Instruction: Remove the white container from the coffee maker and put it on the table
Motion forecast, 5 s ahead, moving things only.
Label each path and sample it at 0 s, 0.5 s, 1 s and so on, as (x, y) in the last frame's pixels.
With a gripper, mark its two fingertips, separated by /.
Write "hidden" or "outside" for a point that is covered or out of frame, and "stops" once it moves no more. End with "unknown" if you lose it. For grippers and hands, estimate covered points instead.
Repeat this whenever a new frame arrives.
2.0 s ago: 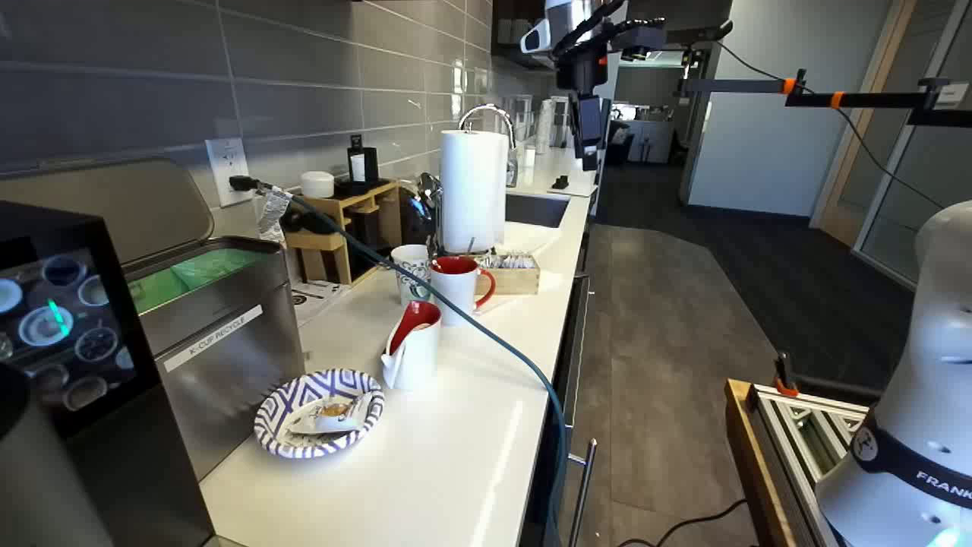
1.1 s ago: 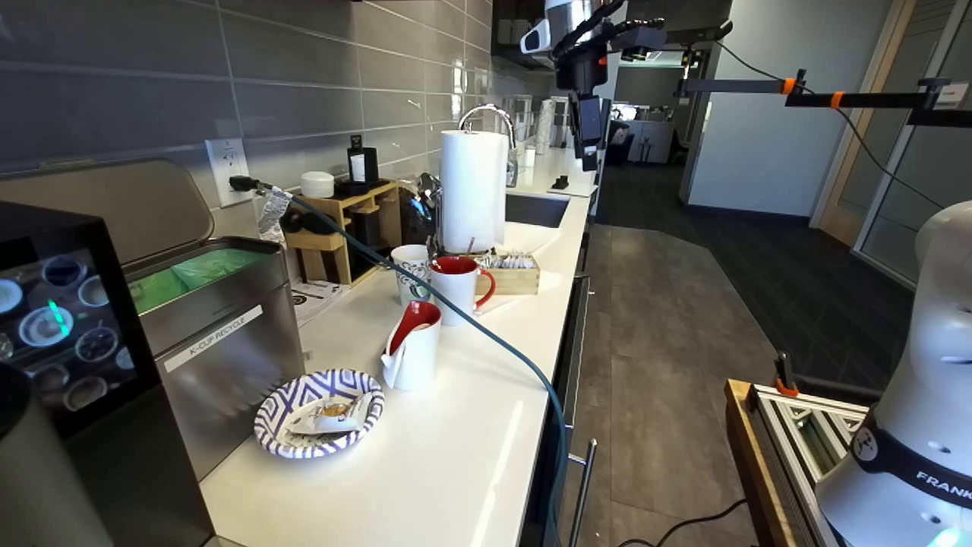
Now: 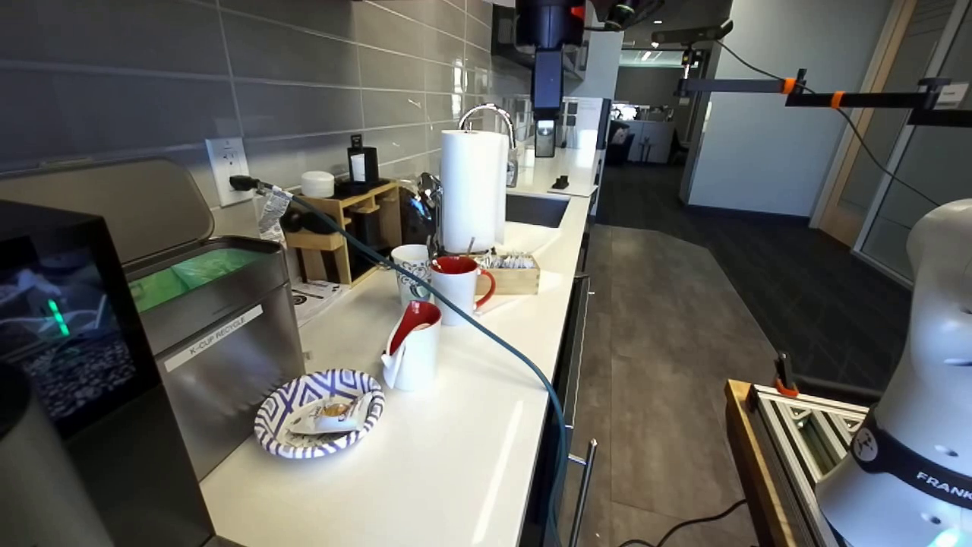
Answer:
gripper: (545, 153)/(546, 159) (536, 129)/(541, 128) (520, 131)/(518, 124) (399, 115)/(302, 56) (229, 123)/outside (114, 92)/outside (105, 91)/outside (159, 117)/outside outside outside outside

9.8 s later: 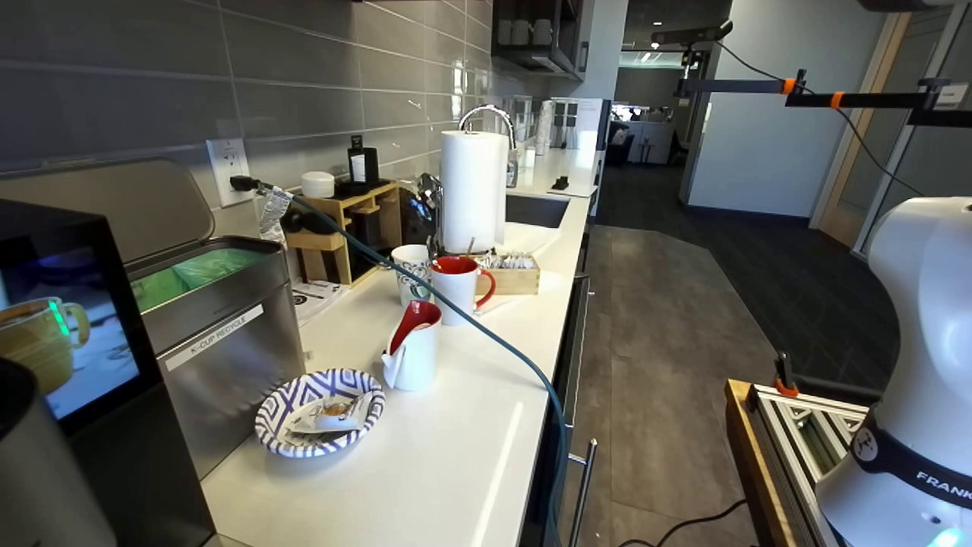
white coffee pod with dark lid: hidden hidden hidden (202, 185) (229, 190) (324, 201) (408, 252) (486, 327) (519, 369) (489, 399) (445, 420)
gripper: outside outside outside (85, 112)/(67, 112) (228, 120)/(216, 121) (319, 158)/(312, 159) (388, 207)/(383, 207) (478, 298)/(476, 299) (509, 339)/(507, 340) (494, 346)/(491, 347) (449, 396)/(445, 396)

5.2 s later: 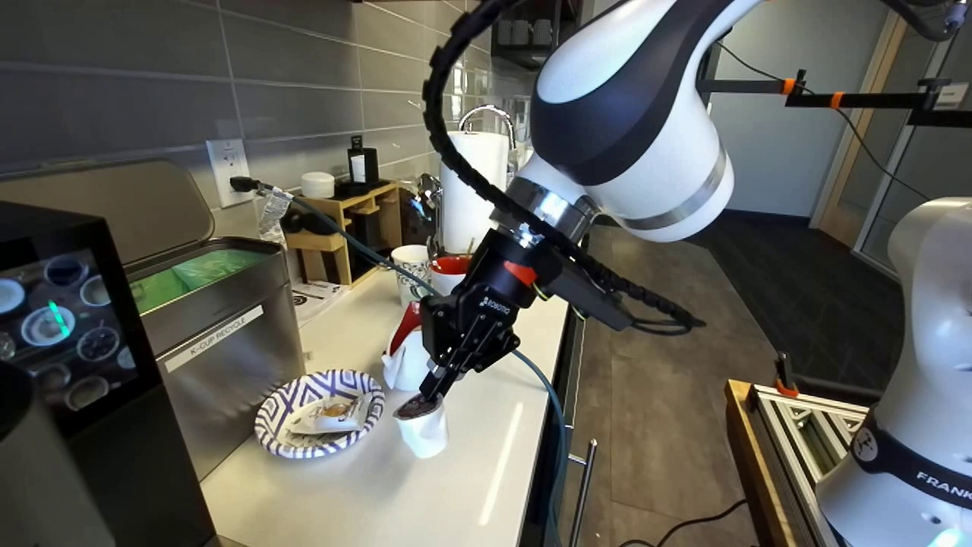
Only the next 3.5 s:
white coffee pod with dark lid: (422, 425) (421, 415) (426, 437) (415, 456) (403, 478) stops
gripper: (433, 397)/(430, 397) (432, 391)/(428, 390) (445, 409)/(442, 410) (424, 428)/(421, 429) (414, 450)/(409, 451) (439, 438)/(400, 446) (514, 435)/(467, 454) (538, 414)/(517, 444)

